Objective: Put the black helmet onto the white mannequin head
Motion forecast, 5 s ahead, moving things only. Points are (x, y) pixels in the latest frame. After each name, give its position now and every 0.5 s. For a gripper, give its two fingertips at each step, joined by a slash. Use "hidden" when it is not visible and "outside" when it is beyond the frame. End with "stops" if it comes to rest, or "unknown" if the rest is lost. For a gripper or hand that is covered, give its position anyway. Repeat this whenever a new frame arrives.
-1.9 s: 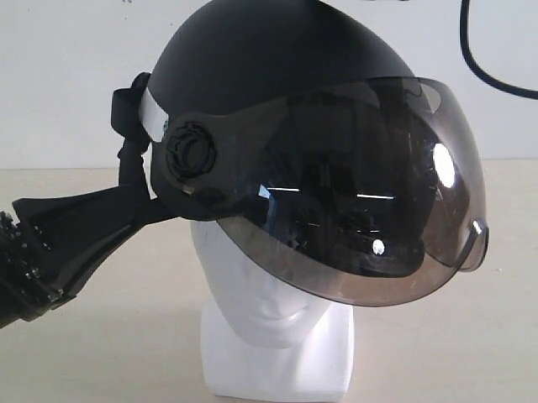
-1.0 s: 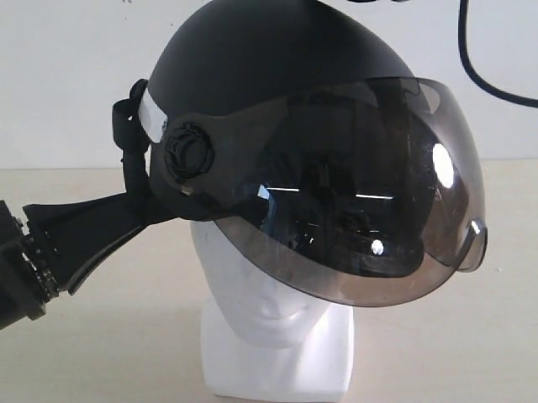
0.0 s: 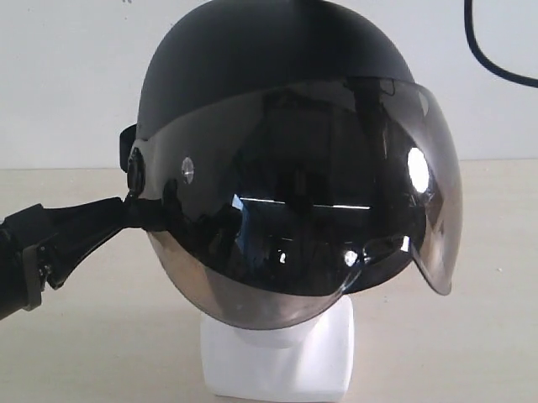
black helmet with tinted visor: (291, 163) (282, 158) (278, 156) (278, 156) (278, 156) (278, 156) (278, 156) (281, 157) (284, 160) (284, 161) (278, 167)
left gripper: (161, 210)/(165, 220) (145, 195)/(147, 207) (98, 156)/(103, 170) (32, 99)/(41, 117) outside outside outside outside outside outside outside
right gripper: outside outside outside outside outside outside outside (286, 32)/(276, 15) (261, 64)/(250, 44) (261, 71)/(251, 50) (321, 246)/(308, 225)

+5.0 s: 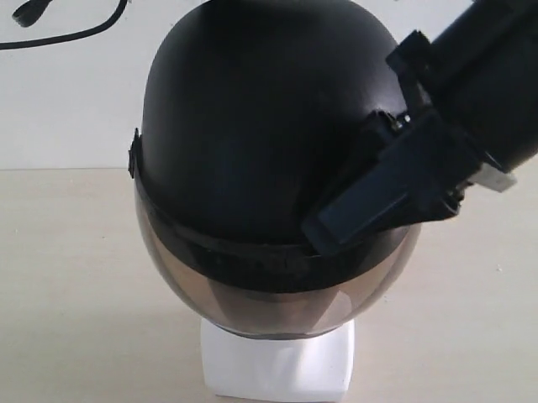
left gripper: outside outside outside (55, 165)/(59, 184) (57, 166)/(61, 185) (57, 165)/(61, 185) (57, 165)/(61, 185) (57, 165)/(61, 185) (57, 165)/(61, 185) (57, 165)/(61, 185) (35, 151)/(40, 171)
right gripper: (321, 246)/(308, 225) (398, 54)/(392, 40) outside outside outside outside outside outside outside outside outside

